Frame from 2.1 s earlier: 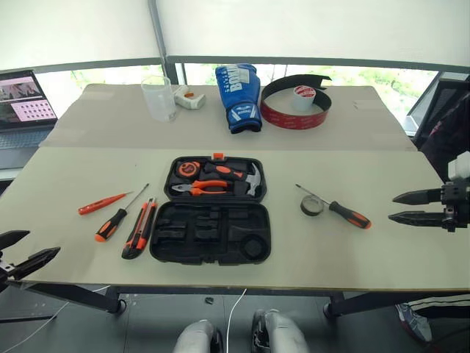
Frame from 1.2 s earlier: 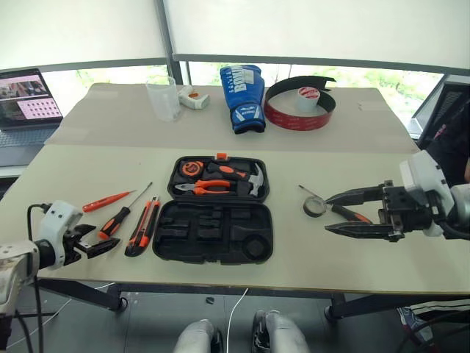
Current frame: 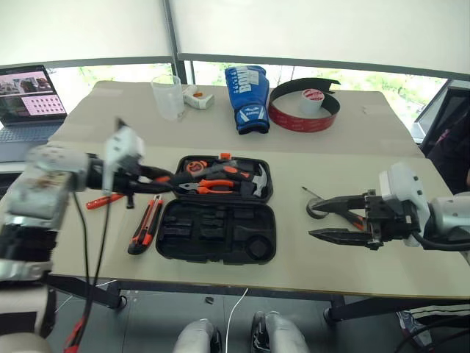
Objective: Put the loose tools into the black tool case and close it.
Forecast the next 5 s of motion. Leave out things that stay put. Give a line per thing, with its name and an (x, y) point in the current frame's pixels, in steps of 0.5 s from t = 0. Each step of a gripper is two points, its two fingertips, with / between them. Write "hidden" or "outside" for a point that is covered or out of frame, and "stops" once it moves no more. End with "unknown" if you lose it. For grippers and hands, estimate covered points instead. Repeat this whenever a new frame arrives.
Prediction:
black and orange screwdriver: (191, 174) (202, 204) (206, 205) (205, 204) (207, 205) (209, 205) (208, 207) stops
black and orange screwdriver: (343, 211) (341, 210) (343, 211) (341, 210) (343, 211) (344, 213) (343, 212) (342, 212) (337, 210) (341, 208) (240, 201)
left gripper: (175, 175)/(175, 188) (186, 198)/(184, 209) (193, 201)/(190, 218) (203, 190)/(206, 204) (206, 200)/(208, 205) (209, 201)/(210, 206) (208, 198)/(209, 207) (210, 175)/(209, 200) (228, 188)/(222, 223) (218, 195)/(214, 231) (180, 211)/(178, 246)
right gripper: (311, 207)/(308, 232) (303, 204)/(297, 228) (303, 205)/(297, 229) (302, 205)/(297, 229) (303, 204)/(296, 226) (306, 203)/(298, 225) (313, 203)/(305, 224) (346, 209)/(335, 224) (358, 210)/(346, 220) (348, 211)/(344, 218) (258, 195)/(258, 210)

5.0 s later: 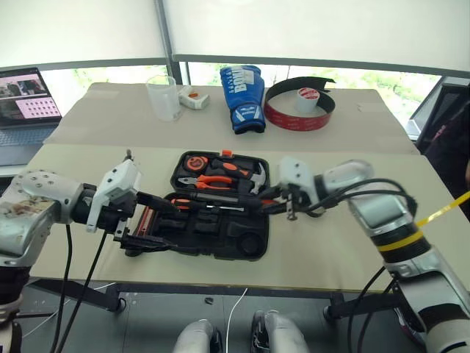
black and orange screwdriver: (240, 201) (223, 210) (222, 215) (223, 216) stops
orange voltage tester pen: hidden hidden (101, 204) hidden hidden hidden (96, 205) (100, 203) (102, 201) (101, 201) (111, 197)
left gripper: (180, 211)/(178, 246) (173, 204)/(174, 238) (175, 192)/(177, 226) (173, 202)/(175, 233) (162, 209)/(166, 238) (139, 212)/(148, 238) (116, 215)/(131, 238) (89, 211)/(109, 232) (83, 189)/(102, 211) (93, 194)/(109, 214) (107, 198)/(112, 204)
right gripper: (258, 195)/(258, 210) (241, 201)/(242, 215) (241, 209)/(241, 222) (228, 208)/(228, 218) (220, 203)/(219, 213) (224, 192)/(221, 207) (228, 182)/(224, 202) (239, 191)/(236, 214) (250, 199)/(247, 223) (267, 199)/(261, 222) (273, 209)/(268, 232)

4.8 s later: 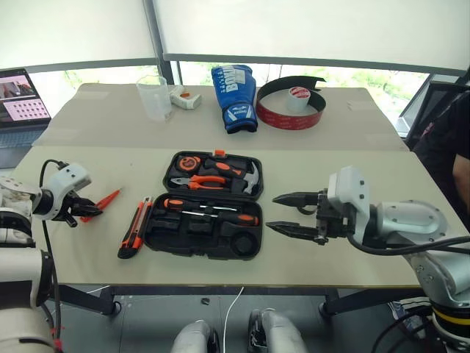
orange voltage tester pen: (101, 205) (127, 185) (184, 209) (188, 214) stops
orange and black utility knife: (136, 228) (140, 227) stops
left gripper: (98, 206)/(103, 212) (121, 187)/(125, 193) (178, 201)/(177, 214) (181, 206)/(180, 218) (184, 209)/(181, 220) (184, 207)/(181, 218) (190, 197)/(184, 218) (196, 205)/(192, 212) (192, 205)/(189, 210) (195, 207)/(193, 212) (197, 207)/(198, 212)
right gripper: (272, 200)/(265, 224) (276, 221)/(272, 246) (269, 221)/(265, 246) (272, 221)/(266, 244) (273, 219)/(266, 243) (270, 215)/(262, 238) (271, 215)/(263, 237) (272, 215)/(264, 237) (273, 218)/(264, 239) stops

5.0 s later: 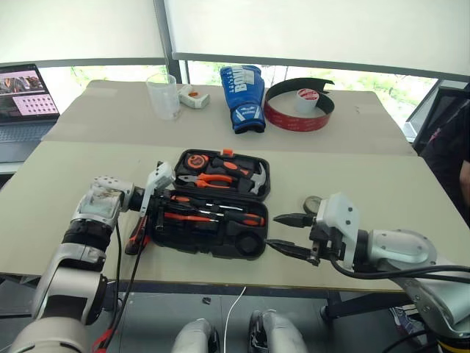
orange and black utility knife: (143, 225) (143, 226) (140, 226) (147, 224) (147, 224) (151, 224) (129, 215) (163, 225) (193, 235) (189, 234) (192, 237)
left gripper: (197, 207)/(198, 212) (194, 212)/(194, 217) (183, 204)/(183, 209) (101, 233)/(125, 247) (123, 232)/(149, 243) (135, 226)/(155, 235) (119, 223)/(129, 229) (148, 224)/(150, 236) (174, 224)/(170, 241) (170, 224)/(166, 241) (178, 211)/(164, 244)
right gripper: (272, 219)/(264, 240) (272, 218)/(264, 240) (267, 211)/(259, 233) (251, 208)/(247, 232) (247, 210)/(245, 235) (253, 208)/(249, 232) (256, 208)/(252, 232) (263, 212)/(258, 237) (270, 215)/(264, 239) (272, 217)/(264, 241) (269, 216)/(261, 240)

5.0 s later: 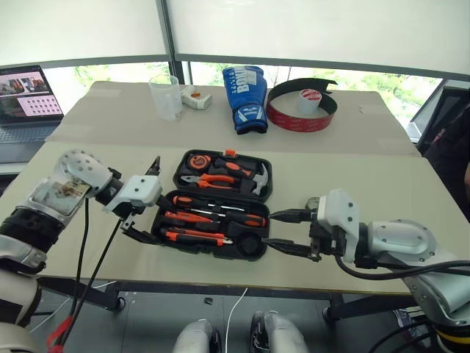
black electrical tape roll: (316, 207) (315, 207) (315, 207) (316, 208) (316, 208) (315, 208) (312, 206) (279, 223) (255, 239) (251, 244) (248, 245)
left gripper: (178, 211)/(164, 244) (188, 222)/(184, 230) (188, 230)/(185, 236) (190, 234)/(187, 240) (209, 198)/(208, 222) (226, 181)/(226, 217) (227, 190)/(227, 226) (217, 203)/(215, 240) (205, 213)/(202, 250) (197, 203)/(192, 240) (144, 196)/(151, 204)
right gripper: (269, 216)/(261, 240) (268, 216)/(260, 240) (269, 219)/(262, 242) (271, 219)/(263, 243) (298, 210)/(289, 229) (316, 204)/(307, 219) (310, 205)/(304, 214) (277, 225)/(270, 235) (253, 242)/(246, 255) (253, 232)/(249, 251) (278, 215)/(277, 217)

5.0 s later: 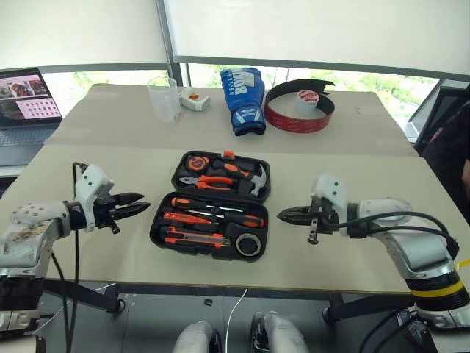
black tool case: (213, 206) (211, 206) (234, 221) (229, 226) (228, 227) (225, 226) (230, 206) (237, 192) (235, 204) (233, 223) (242, 224)
black and orange screwdriver: (204, 205) (203, 205) (220, 221) (217, 225) (215, 227) (213, 226) (218, 214) (224, 203) (222, 204) hidden hidden
black and orange screwdriver: (229, 218) (228, 218) (250, 232) (245, 238) (244, 240) (242, 238) (246, 222) (251, 211) (248, 214) hidden hidden
orange voltage tester pen: (189, 218) (189, 219) (209, 239) (204, 241) (202, 244) (201, 243) (206, 229) (213, 217) (211, 218) hidden hidden
orange and black utility knife: (192, 238) (192, 238) (217, 260) (211, 263) (209, 265) (207, 264) (215, 246) (223, 235) (219, 236) hidden hidden
black electrical tape roll: (248, 245) (248, 245) (278, 260) (271, 268) (269, 271) (268, 268) (274, 245) (278, 232) (273, 238) hidden hidden
left gripper: (144, 196)/(151, 204) (158, 203)/(159, 207) (175, 226)/(175, 230) (151, 218)/(154, 225) (189, 189)/(190, 193) (184, 186)/(184, 190) (182, 172)/(182, 176) (182, 163)/(182, 168) (178, 177)/(179, 180) (149, 206)/(162, 219) (167, 186)/(168, 190)
right gripper: (278, 215)/(277, 217) (281, 217)/(281, 219) (292, 228)/(292, 231) (297, 219)/(294, 227) (279, 192)/(276, 196) (279, 190)/(277, 193) (281, 173)/(280, 176) (290, 162)/(290, 166) (295, 184)/(292, 189) (302, 233)/(295, 249) (285, 269)/(283, 272)

